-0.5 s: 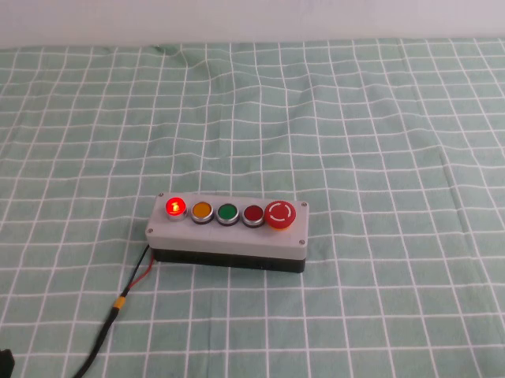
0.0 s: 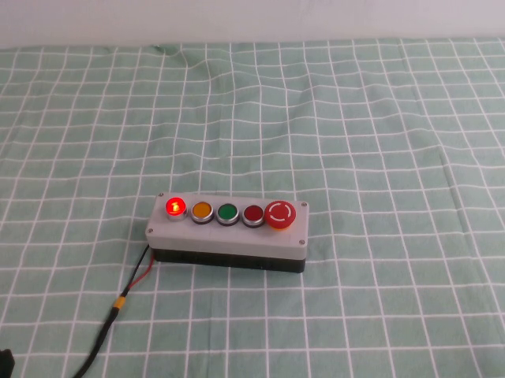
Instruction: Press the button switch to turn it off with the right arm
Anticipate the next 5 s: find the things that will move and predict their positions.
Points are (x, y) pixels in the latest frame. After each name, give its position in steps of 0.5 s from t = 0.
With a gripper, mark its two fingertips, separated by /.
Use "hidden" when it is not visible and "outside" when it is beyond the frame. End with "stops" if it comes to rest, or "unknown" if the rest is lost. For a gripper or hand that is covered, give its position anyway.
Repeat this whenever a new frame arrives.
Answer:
right gripper: outside outside outside outside outside outside outside (432, 144)/(435, 162) (266, 149)/(276, 163) (166, 184)/(177, 195) (149, 201)/(160, 212)

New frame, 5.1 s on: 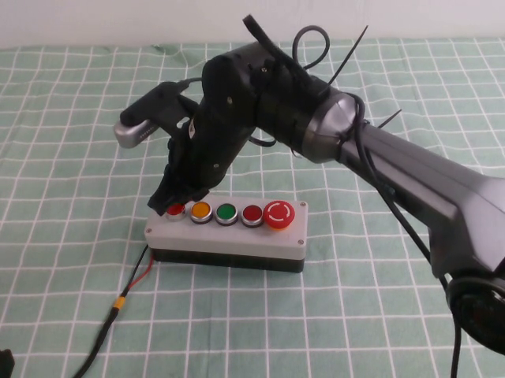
right gripper: (149, 204)/(160, 214) (226, 184)/(239, 211) (303, 164)/(319, 207) (349, 152)/(366, 205) outside outside outside outside outside outside outside

